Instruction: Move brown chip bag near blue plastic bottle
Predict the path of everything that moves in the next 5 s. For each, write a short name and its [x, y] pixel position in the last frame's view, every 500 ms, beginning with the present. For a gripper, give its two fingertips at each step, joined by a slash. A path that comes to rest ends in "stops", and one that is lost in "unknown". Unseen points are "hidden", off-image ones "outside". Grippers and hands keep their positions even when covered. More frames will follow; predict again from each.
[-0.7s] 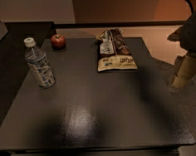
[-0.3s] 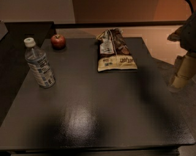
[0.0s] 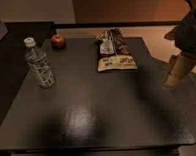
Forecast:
brown chip bag: [115, 51] [115, 51] [115, 51] [115, 51] [115, 51] [115, 51] [115, 51] [115, 51] [115, 51] [116, 49] [116, 47]
robot gripper: [166, 88]/[165, 37] [148, 79]/[156, 34] [136, 70]/[150, 32] [127, 63]/[144, 32] [121, 61]/[139, 34] [115, 60]/[132, 35] [110, 61]/[126, 37] [107, 61]/[122, 40] [110, 60]/[119, 46] [113, 58]/[117, 52] [114, 55]/[116, 51]

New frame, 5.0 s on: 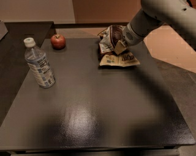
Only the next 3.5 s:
brown chip bag: [116, 47] [112, 47] [105, 47] [97, 51] [87, 59] [80, 64] [76, 67] [74, 69]
robot gripper: [114, 55]/[116, 51] [109, 52]/[111, 48] [102, 51]/[104, 48] [94, 54]/[96, 50] [84, 61]/[86, 58] [78, 66]/[80, 62] [73, 68]/[75, 65] [71, 70]/[73, 66]

